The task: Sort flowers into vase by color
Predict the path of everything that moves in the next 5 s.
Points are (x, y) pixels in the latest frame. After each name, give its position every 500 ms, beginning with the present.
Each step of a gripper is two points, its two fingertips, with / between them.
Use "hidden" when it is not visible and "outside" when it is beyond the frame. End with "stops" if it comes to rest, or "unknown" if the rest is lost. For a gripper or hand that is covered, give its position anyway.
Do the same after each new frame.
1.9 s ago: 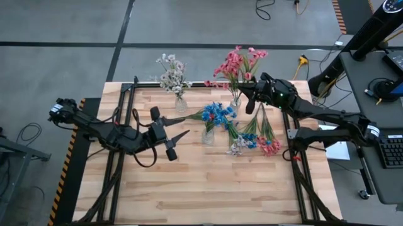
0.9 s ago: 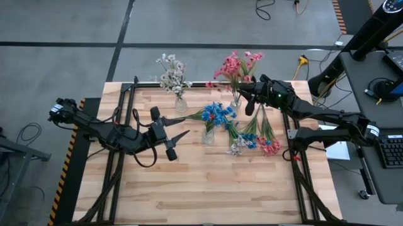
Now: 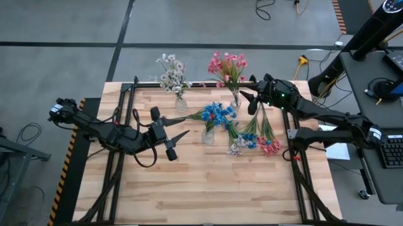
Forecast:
robot's left gripper: (185, 121)/(189, 130) (185, 120)/(189, 129) (185, 120)/(189, 129) (185, 120)/(189, 129) (185, 120)/(189, 129) (185, 120)/(189, 129) (185, 121)/(189, 130) (185, 121)/(189, 130) (185, 123)/(189, 132) (188, 141)/(189, 149) (188, 135)/(189, 142)
robot's right gripper: (240, 90)/(243, 85) (233, 92)/(236, 85) (234, 87)/(235, 85) (234, 87)/(234, 87) (235, 90)/(235, 90) (233, 93)/(233, 92) (233, 93)/(234, 93) (234, 94)/(236, 90) (239, 94)/(242, 89) (245, 100)/(248, 95) (245, 107)/(248, 102)

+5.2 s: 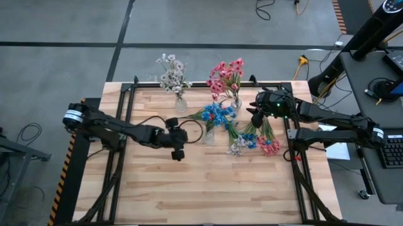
robot's left gripper: (186, 133)/(187, 140) (178, 129)/(179, 133) (179, 119)/(180, 123) (178, 120)/(180, 125) (179, 116)/(181, 122) (176, 115)/(178, 119) (176, 115)/(178, 119) (177, 119)/(177, 119) (178, 122)/(178, 122) (176, 126)/(176, 126) (171, 128)/(171, 128)

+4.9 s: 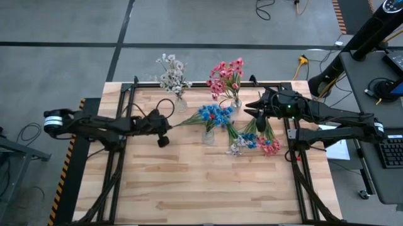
blue flower bunch: (204, 116) (201, 113) (199, 105) (198, 100) (196, 94) (197, 93) (200, 93) (204, 96) (217, 114) (232, 127) (244, 131)
robot's left gripper: (172, 128)/(172, 128) (170, 128)/(170, 128) (166, 118)/(166, 118) (163, 114)/(163, 114) (155, 107)/(155, 107) (152, 102)/(152, 102) (151, 97)/(151, 97) (163, 109)/(163, 109) (178, 122)/(178, 122) (194, 134)/(194, 134) (207, 137)/(207, 137)
robot's right gripper: (244, 109)/(245, 106) (244, 109)/(245, 106) (244, 110)/(245, 106) (243, 112)/(244, 108) (243, 112)/(244, 108) (243, 112)/(244, 108) (243, 112)/(244, 108) (246, 115)/(246, 111) (244, 122)/(244, 116) (235, 128)/(234, 122) (225, 134)/(224, 123)

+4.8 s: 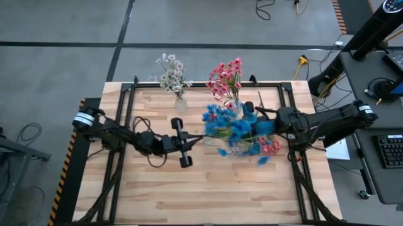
blue flower bunch: (240, 133) (251, 128) (252, 125) (256, 121) (262, 118) (259, 120) (261, 118) (246, 117) (234, 115) (228, 114) (226, 114)
robot's left gripper: (202, 138)/(202, 138) (211, 137)/(211, 137) (213, 137)/(213, 137) (213, 134)/(214, 134) (212, 137)/(214, 142) (205, 137)/(207, 142) (201, 133)/(204, 139) stops
robot's right gripper: (228, 133)/(227, 125) (222, 135)/(221, 122) (220, 135)/(219, 124) (220, 131)/(220, 130) (230, 128)/(229, 128) (231, 132)/(231, 132) (230, 121)/(230, 120) (212, 116)/(213, 115) (214, 109)/(214, 108) (211, 115)/(211, 115) (207, 112)/(207, 111)

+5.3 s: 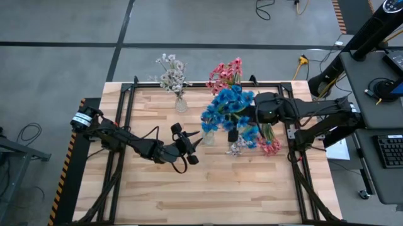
blue flower bunch: (230, 112) (223, 116) (221, 118) (231, 114) (220, 117) (211, 120) (215, 116) (199, 119) (221, 122) (247, 121) (246, 127)
robot's left gripper: (200, 132)/(202, 138) (200, 133)/(202, 138) (200, 132)/(202, 138) (202, 137)/(204, 142) (204, 138)/(205, 143) (203, 138)/(205, 143) (203, 138)/(205, 143) (203, 138)/(205, 143) (204, 140)/(205, 145) (202, 134)/(205, 144) (201, 130)/(205, 141)
robot's right gripper: (210, 111)/(210, 111) (205, 116)/(205, 115) (202, 114)/(202, 113) (210, 108)/(210, 107) (205, 114)/(205, 113) (200, 113)/(200, 112) (201, 106)/(201, 106) (197, 108)/(197, 108) (204, 112)/(205, 111) (226, 132)/(226, 131) (223, 135)/(223, 135)

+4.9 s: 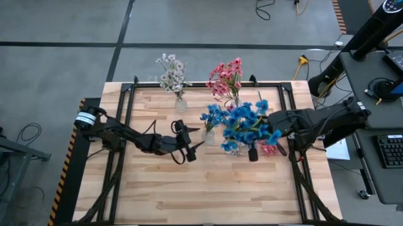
blue flower bunch: (247, 126) (239, 132) (240, 133) (240, 133) (240, 134) (240, 134) (240, 135) (240, 135) (239, 136) (233, 134) (227, 132)
robot's right gripper: (225, 136)/(225, 136) (220, 135)/(220, 134) (219, 136)/(219, 135) (219, 136)/(219, 136) (219, 136)/(219, 135) (219, 136)/(219, 135) (219, 136)/(219, 136) (219, 136)/(219, 136) (219, 137)/(219, 136) (217, 138)/(217, 138) (210, 133)/(211, 132)

